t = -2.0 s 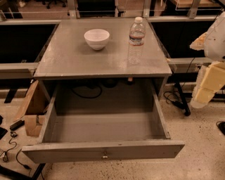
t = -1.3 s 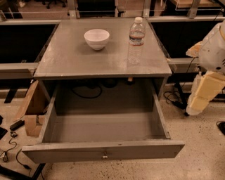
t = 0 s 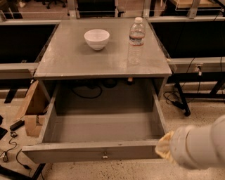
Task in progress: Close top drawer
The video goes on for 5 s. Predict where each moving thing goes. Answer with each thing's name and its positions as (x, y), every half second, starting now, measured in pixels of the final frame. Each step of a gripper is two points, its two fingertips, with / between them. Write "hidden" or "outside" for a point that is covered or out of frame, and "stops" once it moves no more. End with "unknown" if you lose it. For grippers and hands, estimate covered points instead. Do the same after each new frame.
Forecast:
gray top drawer: (104, 119) (104, 119) (104, 119) (104, 117) (104, 115) (104, 112) (104, 112) (104, 110) (104, 108) stops
robot gripper with yellow fingers: (155, 149)/(158, 153) (151, 158)/(153, 162) (146, 167)/(148, 172) (142, 160)/(143, 163) (138, 155)/(139, 158) (134, 150)/(135, 153) (133, 149)/(134, 152) (132, 146)/(133, 149) (132, 142)/(133, 145) (131, 139)/(132, 142) (131, 148)/(131, 152)

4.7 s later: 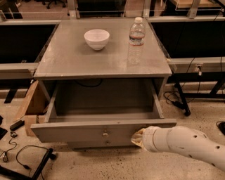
gray top drawer: (104, 107) (104, 107) (104, 107) (104, 107) (104, 105) (104, 103) (104, 102) (104, 99) (105, 97) (105, 96) (104, 93)
robot gripper with yellow fingers: (131, 139)/(132, 142) (130, 152)/(131, 156) (130, 158)/(130, 163) (129, 147)/(130, 150) (129, 140)/(129, 143) (128, 137)/(129, 139) (128, 135)/(129, 137) (128, 130)/(128, 132) (128, 126)/(128, 128) (128, 122)/(129, 124) (129, 115)/(129, 117)

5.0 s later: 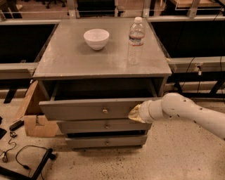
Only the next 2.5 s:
gray top drawer: (104, 93) (105, 89) stops
robot gripper with yellow fingers: (129, 115)/(129, 117) (129, 110)/(130, 112) (129, 108)/(130, 111) (130, 107)/(130, 113) (131, 102)/(129, 121) (130, 107)/(130, 114)

